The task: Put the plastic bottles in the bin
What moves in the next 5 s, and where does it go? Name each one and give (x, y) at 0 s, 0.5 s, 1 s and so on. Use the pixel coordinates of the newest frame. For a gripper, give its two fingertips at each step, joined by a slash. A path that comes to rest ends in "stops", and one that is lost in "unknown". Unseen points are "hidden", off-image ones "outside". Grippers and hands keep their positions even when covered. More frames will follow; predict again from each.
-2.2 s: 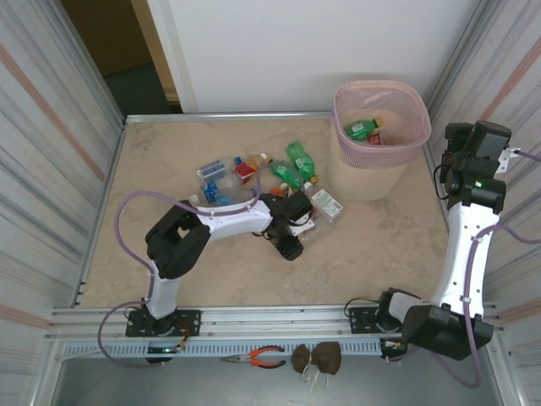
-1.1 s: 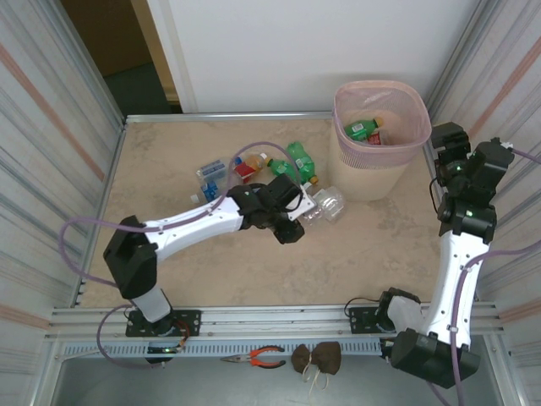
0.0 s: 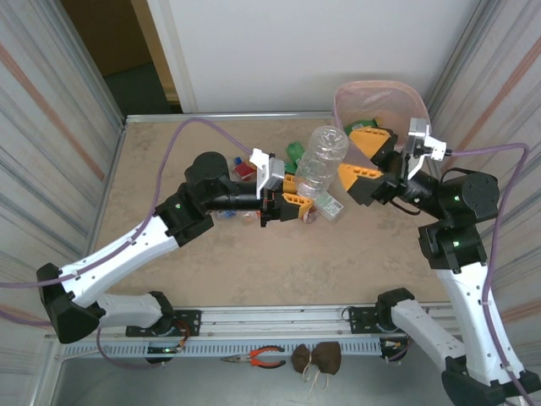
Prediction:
clear unlabeled plastic bottle: (320, 164) (319, 167) (318, 169) (322, 163) (351, 120) (380, 99) (395, 109) hidden hidden (390, 131) (390, 131)
robot's left gripper: (311, 192)/(312, 203) (313, 198)/(312, 210) (312, 199)/(311, 210) (306, 190)/(306, 215) (289, 193)/(292, 219) (283, 193)/(288, 219) (276, 187)/(284, 211) (274, 192)/(282, 214) (274, 192)/(283, 213) (271, 190)/(283, 206) (258, 190)/(272, 200)
robot's right gripper: (343, 163)/(353, 134) (315, 193)/(318, 156) (309, 191)/(311, 164) (310, 185)/(313, 162) (339, 124)/(357, 110) (379, 90)/(398, 89) (385, 110)/(401, 109) (378, 141)/(395, 139) (374, 145)/(398, 142) (374, 127)/(402, 123) (376, 125)/(404, 124)

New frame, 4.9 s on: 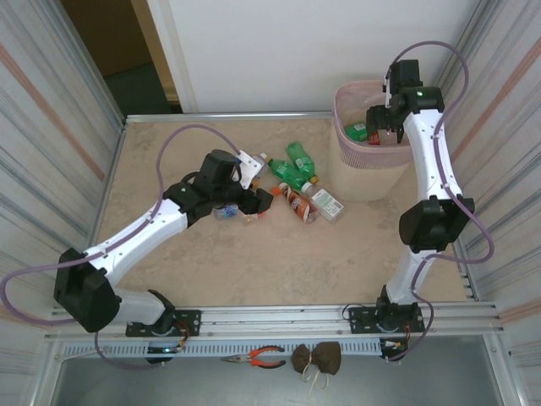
clear bottle with orange cap: (260, 204) (260, 204) (260, 204) (260, 204) (265, 201) (267, 181) (282, 170) (287, 176) (291, 181) (295, 187) (298, 181)
robot's left gripper: (259, 187)/(273, 198) (250, 196)/(264, 204) (249, 203)/(264, 213) (249, 211)/(264, 222) (252, 215)/(264, 225) (257, 193)/(272, 203) (280, 181)/(289, 196) (294, 189)/(295, 210) (298, 196)/(296, 220) stops
robot's right gripper: (375, 125)/(403, 123) (379, 135)/(408, 137) (378, 136)/(408, 138) (379, 142)/(409, 144) (377, 143)/(407, 144) (366, 150)/(393, 147) (331, 168)/(346, 151) (303, 196)/(309, 166) (294, 207)/(293, 179) (291, 210)/(289, 184) (290, 207)/(288, 186)

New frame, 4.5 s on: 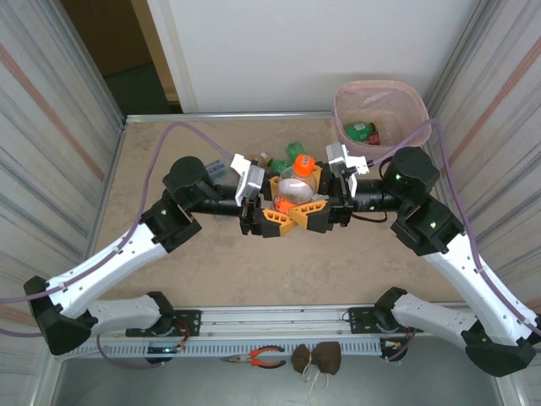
clear bottle with orange cap: (295, 187) (298, 181) (312, 153) (368, 102) (393, 97) (387, 117) (382, 127) hidden hidden (379, 139) (379, 139)
robot's left gripper: (300, 197)/(297, 221) (299, 196)/(296, 222) (268, 187)/(273, 217) (242, 189)/(252, 217) (240, 191)/(251, 218) (238, 188)/(250, 214) (233, 190)/(245, 214) (232, 191)/(245, 214) (231, 190)/(245, 212) (237, 183)/(252, 200) (225, 174)/(241, 183)
robot's right gripper: (291, 210)/(289, 184) (289, 207)/(288, 186) (307, 162)/(314, 145) (362, 100)/(378, 95) (392, 107)/(407, 107) (384, 133)/(397, 133) (375, 148)/(390, 148) (371, 153)/(391, 154) (374, 141)/(398, 141) (376, 126)/(403, 126) (380, 117)/(409, 117)

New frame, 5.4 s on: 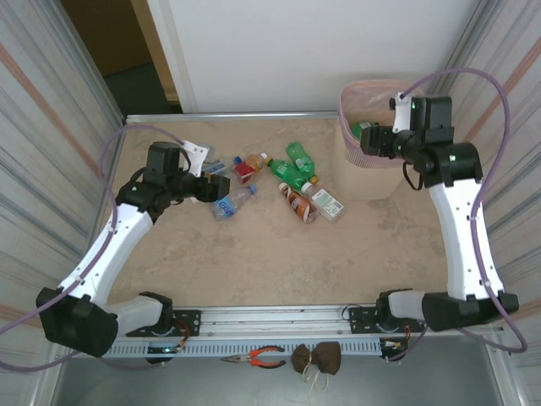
water bottle with blue cap: (232, 203) (232, 203) (232, 203) (234, 204) (236, 204) (239, 205) (244, 196) (250, 185) (258, 175) (264, 172) (267, 176)
robot's left gripper: (214, 178)/(230, 184) (211, 184)/(227, 190) (220, 194)/(232, 205) (218, 199)/(231, 211) (221, 207)/(234, 221) (220, 211)/(234, 227) (224, 213)/(234, 226) (234, 198)/(243, 213) (248, 184)/(257, 201) (259, 181)/(268, 199) (259, 186)/(269, 204)
robot's right gripper: (368, 136)/(395, 136) (352, 162)/(377, 158) (348, 176)/(372, 173) (349, 180)/(372, 178) (347, 182)/(370, 179) (345, 183)/(368, 180) (349, 183)/(373, 181) (347, 180)/(369, 177) (328, 164)/(344, 157) (290, 167)/(305, 158) (265, 171)/(280, 165)

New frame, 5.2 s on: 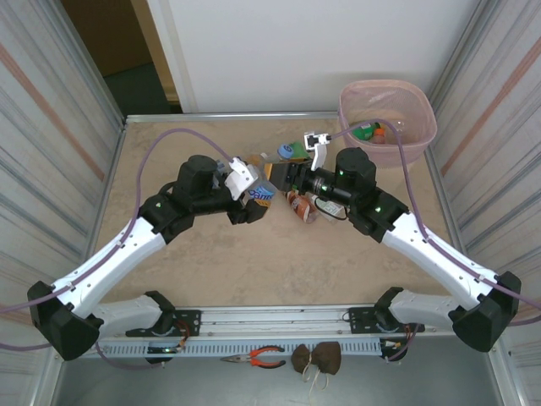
water bottle with blue cap: (268, 179) (276, 168) (290, 152) (346, 114) (395, 94) (397, 105) (399, 117) (399, 126) (397, 125) hidden hidden
robot's left gripper: (260, 187)/(270, 205) (260, 184)/(271, 204) (254, 182)/(268, 206) (251, 189)/(266, 211) (249, 191)/(264, 213) (251, 193)/(265, 215) (255, 193)/(269, 214) (254, 190)/(268, 211) (254, 188)/(268, 209) (249, 186)/(263, 206) (246, 186)/(261, 205)
robot's right gripper: (267, 166)/(280, 163) (270, 163)/(280, 161) (291, 141)/(302, 140) (348, 101)/(363, 101) (391, 82)/(409, 84) (400, 114)/(416, 116) (393, 131)/(409, 133) (389, 130)/(411, 132) (391, 119)/(414, 122) (385, 122)/(397, 123) (382, 130)/(396, 130)

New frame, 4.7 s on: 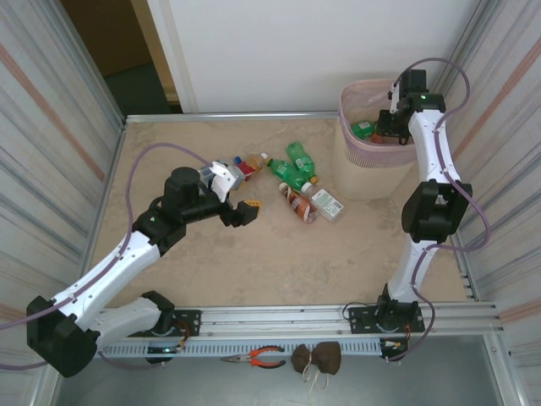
blue-label bottle with white cap: (218, 189) (218, 189) (218, 189) (219, 189) (220, 191) (222, 192) (224, 195) (227, 198) (234, 189) (245, 181) (258, 178)
robot's left gripper: (246, 185)/(261, 204) (246, 186)/(261, 205) (230, 177)/(247, 192) (204, 188)/(223, 196) (195, 191)/(218, 199) (204, 199)/(222, 205) (207, 213)/(220, 217) (213, 217)/(223, 222) (216, 219)/(224, 222) (245, 201)/(251, 206) (268, 203)/(272, 210)
robot's right gripper: (383, 131)/(392, 131) (385, 120)/(401, 121) (386, 106)/(404, 107) (375, 124)/(392, 125) (372, 127)/(388, 128) (370, 132)/(387, 132) (368, 136)/(385, 137) (370, 135)/(387, 136) (372, 141)/(387, 142) (327, 162)/(339, 160) (283, 181)/(297, 169)

